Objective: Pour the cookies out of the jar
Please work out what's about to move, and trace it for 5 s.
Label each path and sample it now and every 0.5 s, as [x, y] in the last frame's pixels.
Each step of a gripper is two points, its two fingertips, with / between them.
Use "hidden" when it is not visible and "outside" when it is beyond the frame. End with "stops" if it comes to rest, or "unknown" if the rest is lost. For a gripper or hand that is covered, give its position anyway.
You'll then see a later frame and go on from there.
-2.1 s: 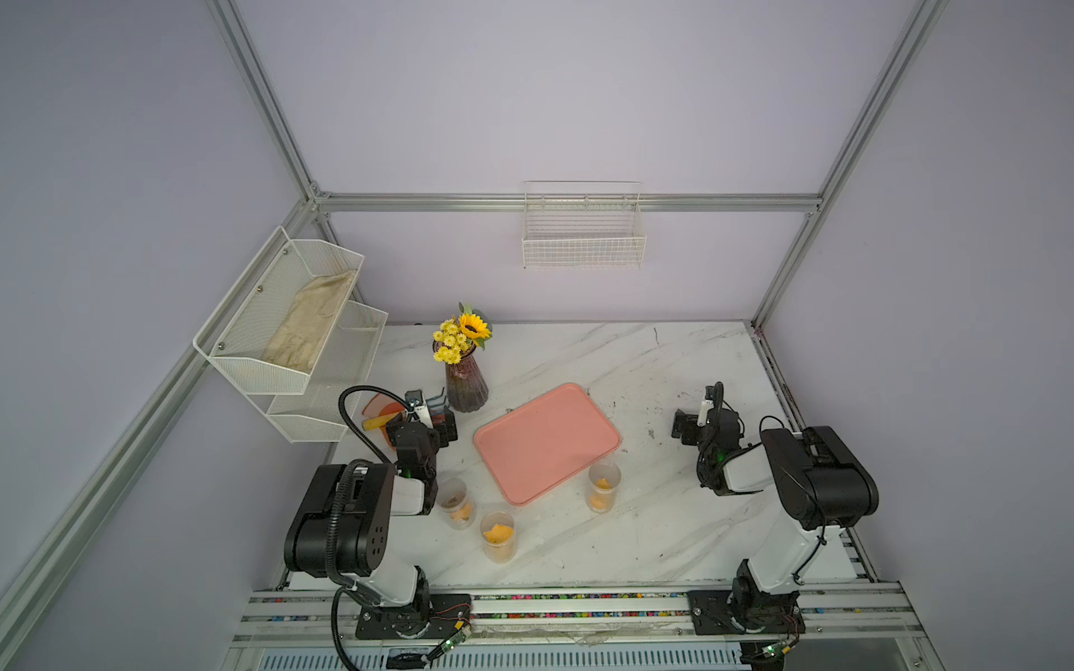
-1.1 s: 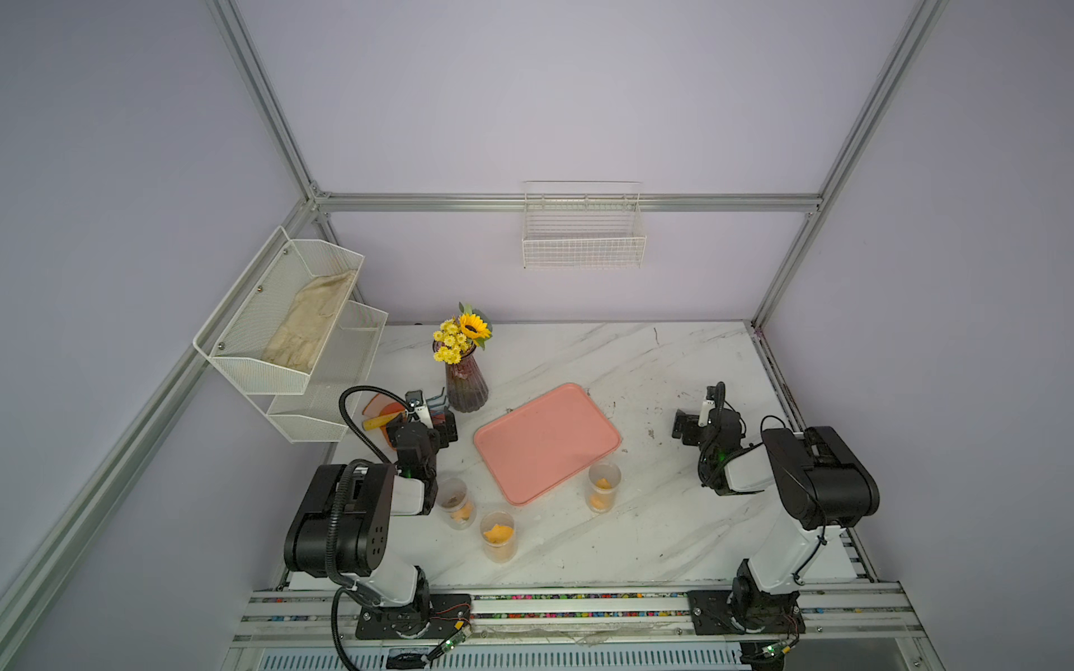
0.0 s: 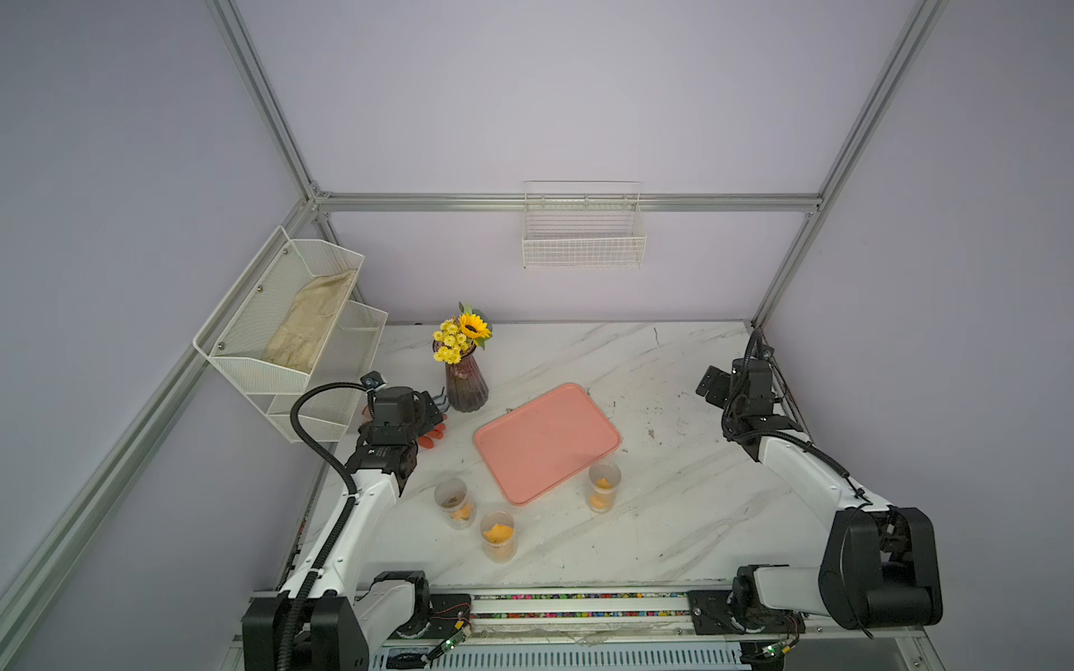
clear cookie jar: [602, 488] [602, 488] [602, 488] [602, 488] [602, 488] [602, 488] [602, 488] [602, 488] [602, 488] [594, 451] [583, 401]
clear jar lid: [604, 476] [604, 476] [604, 476] [604, 476] [604, 476] [604, 476] [604, 476] [604, 476] [604, 476] [603, 442] [601, 395]
robot's left gripper: [381, 424]/[424, 401] [403, 425]/[443, 401] [426, 436]/[467, 417] [442, 436]/[479, 416] [459, 436]/[494, 416] [464, 436]/[498, 417] [466, 436]/[500, 417] [468, 436]/[502, 417] [467, 436]/[502, 417] [467, 436]/[501, 417] [487, 427]/[517, 408]
robot's right gripper: [711, 373]/[751, 391] [686, 373]/[723, 391] [663, 394]/[699, 413] [646, 410]/[682, 427] [611, 435]/[651, 441] [584, 465]/[625, 457] [583, 483]/[624, 468] [587, 495]/[624, 481] [589, 493]/[620, 483] [583, 475]/[612, 467] [576, 392]/[599, 400]

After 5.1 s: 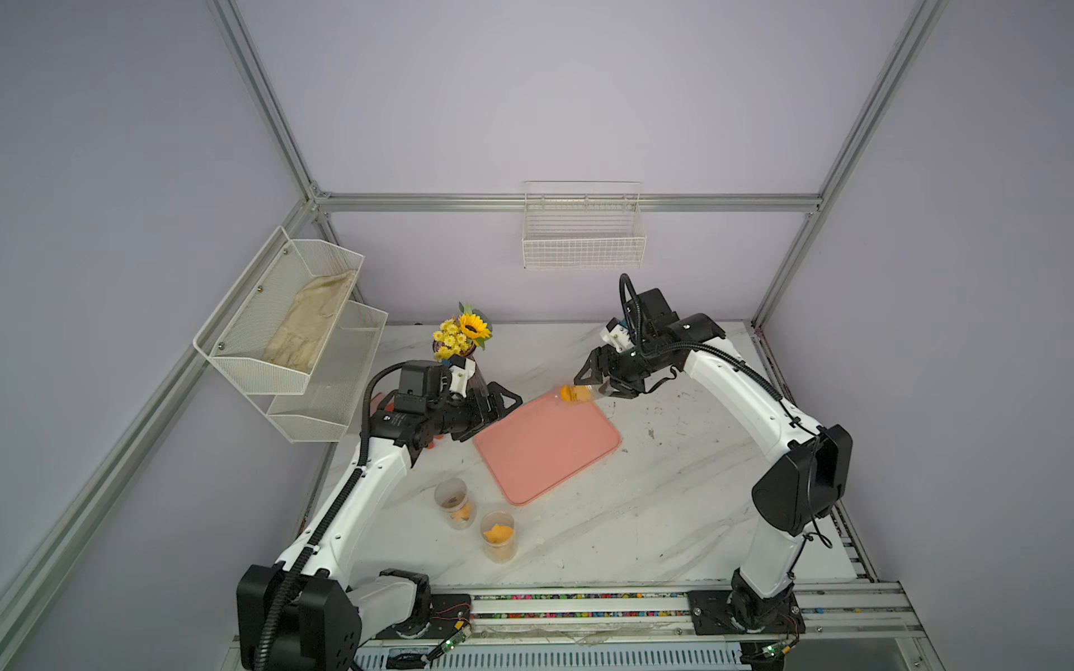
clear cookie jar: [581, 391] [571, 323] [569, 334] [569, 372] [569, 390] [569, 391] [569, 388] stops
clear jar lid: [601, 386] [601, 329] [599, 340] [598, 373] [599, 391] [601, 393] [602, 390] [600, 385] stops
robot's left gripper: [493, 418]/[521, 400] [527, 381]/[536, 363] [549, 380]/[551, 358] [560, 388]/[561, 362] [567, 393]/[567, 366] [566, 392]/[566, 367] [566, 390]/[566, 367] [565, 383]/[565, 360] [565, 384]/[566, 358] [563, 392]/[566, 366] [564, 390]/[566, 369]
robot's right gripper: [575, 380]/[596, 391] [584, 311]/[586, 332] [582, 326]/[582, 348] [577, 360]/[578, 381] [578, 379]/[580, 399] [580, 379]/[581, 398] [583, 376]/[583, 395] [583, 370]/[584, 388] stops

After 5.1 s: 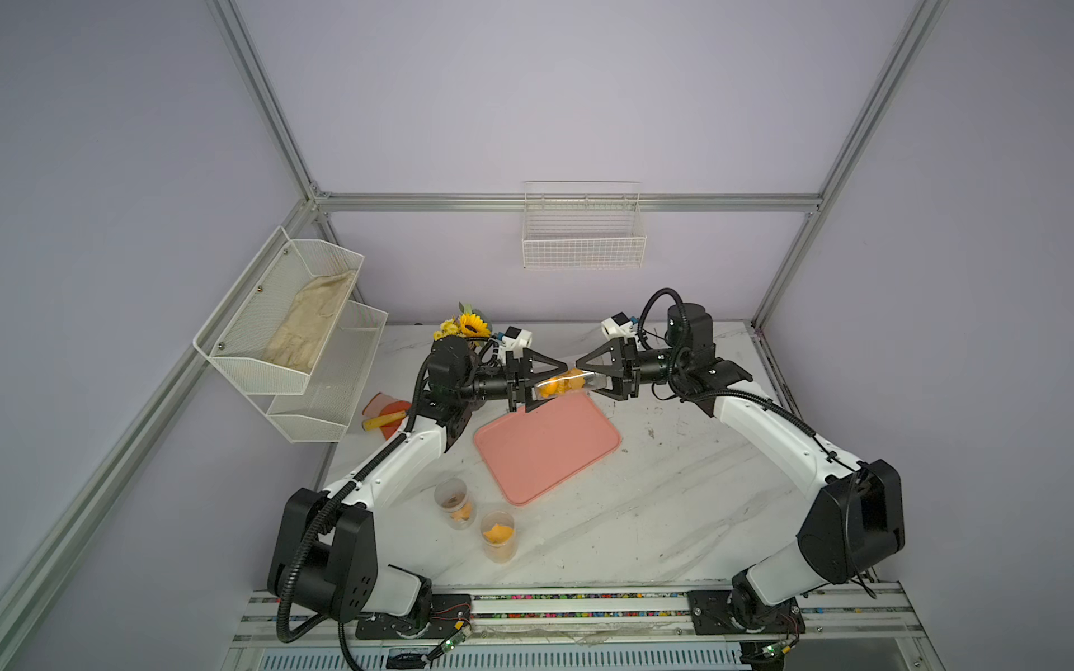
robot's left gripper: [564, 388]/[566, 367] [561, 388]/[562, 369] [557, 392]/[559, 375] [556, 393]/[558, 374] [551, 387]/[554, 358] [553, 382]/[555, 352] [554, 378]/[556, 354] [551, 376]/[553, 356] [540, 384]/[540, 365] stops

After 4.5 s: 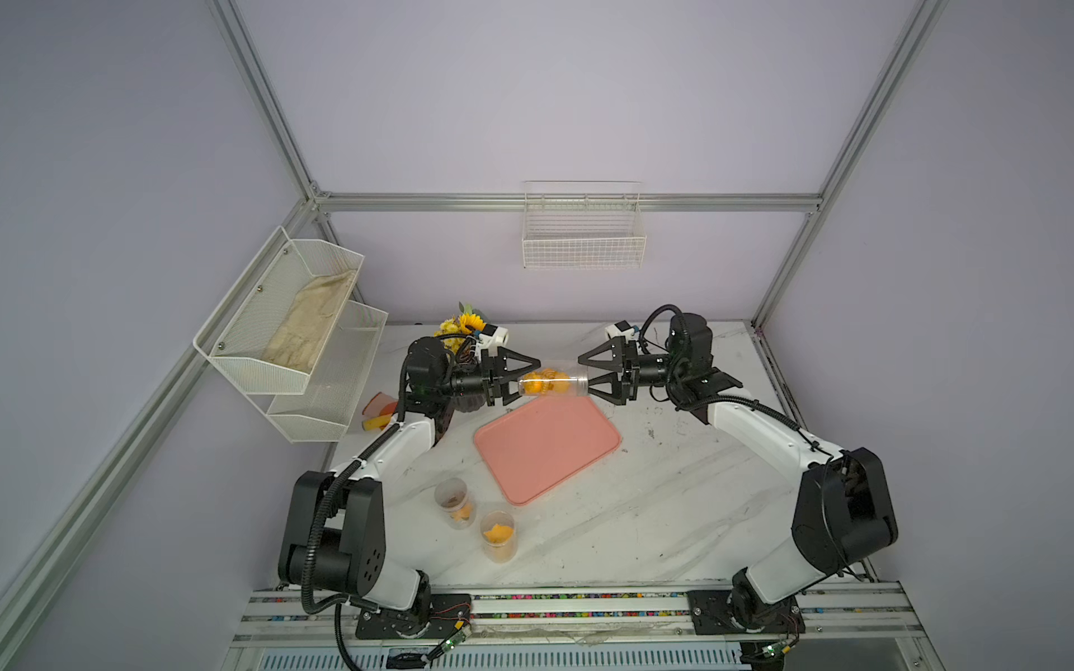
robot's right gripper: [580, 361]/[581, 387] [580, 361]/[580, 387] [578, 366]/[579, 388] [581, 375]/[583, 390] [582, 391]/[584, 385] [580, 403]/[585, 377] [581, 411]/[586, 378] [588, 410]/[592, 379] [592, 418]/[596, 383] [586, 390]/[617, 352] [608, 341]/[622, 368]

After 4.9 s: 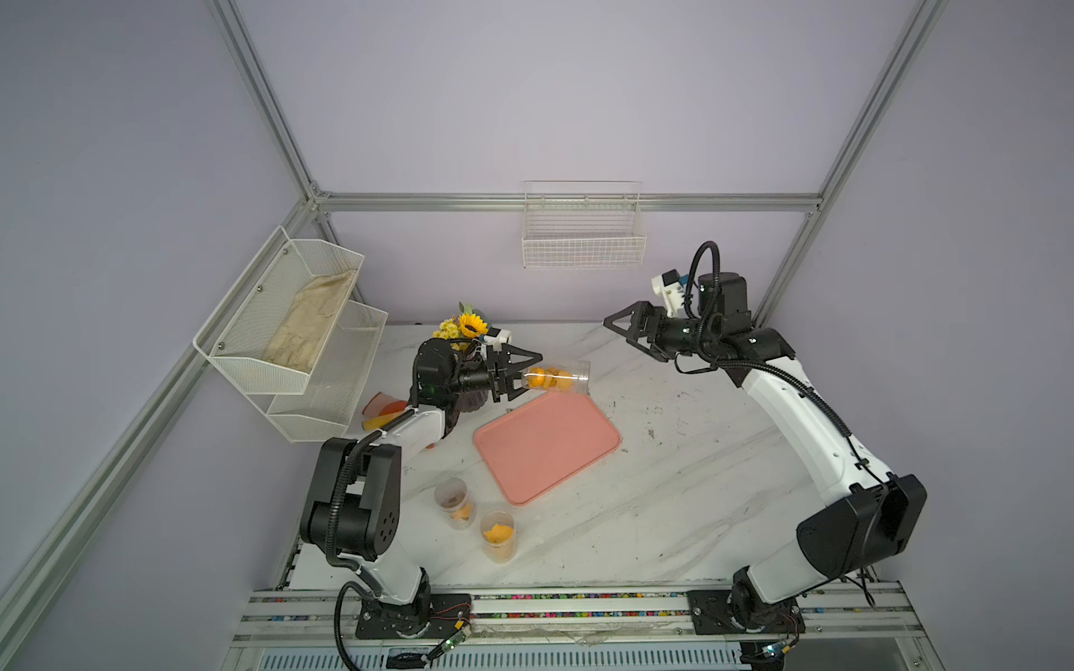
clear jar lid: [586, 377] [584, 377] [583, 377] [582, 377] [582, 377] [585, 379] [591, 386] [601, 395] [613, 412] [627, 437] [665, 440]
robot's right gripper: [606, 323]/[626, 340] [595, 347]/[600, 380] [580, 352]/[583, 384] [580, 362]/[581, 386] [579, 364]/[580, 385] [583, 378]/[585, 381] [584, 402]/[591, 376] [594, 413]/[600, 379] [610, 427]/[618, 389] [626, 428]/[652, 418] [636, 434]/[666, 441]

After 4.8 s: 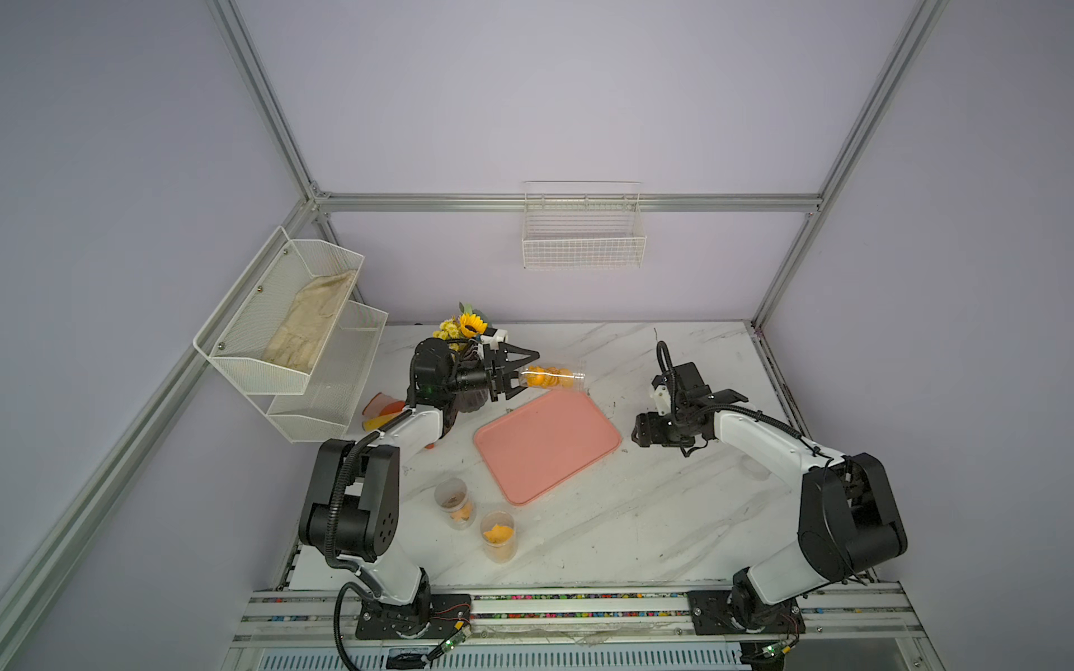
clear cookie jar: [552, 377] [556, 383] [559, 388] [559, 388] [559, 389] [559, 389] [559, 389] [559, 389] [559, 389] [561, 391] [569, 416]
clear jar lid: [644, 438] [706, 443] [759, 450] [779, 457] [779, 459] [775, 464] [770, 460] [764, 460] [725, 443] [705, 429] [705, 429]
robot's left gripper: [539, 376]/[538, 356] [540, 379]/[539, 360] [546, 384]/[546, 366] [546, 385]/[547, 367] [546, 387]/[547, 368] [546, 387]/[547, 368] [547, 387]/[547, 369] [547, 387]/[547, 368] [547, 386]/[547, 368] [548, 388]/[550, 371] [555, 415]/[557, 399]
robot's right gripper: [634, 437]/[662, 438] [671, 422]/[707, 443] [730, 439]/[770, 460] [744, 433]/[785, 454] [741, 438]/[780, 459] [716, 437]/[754, 459] [757, 434]/[797, 458] [743, 441]/[779, 468] [699, 435]/[736, 455] [679, 424]/[715, 443] [680, 415]/[716, 434]

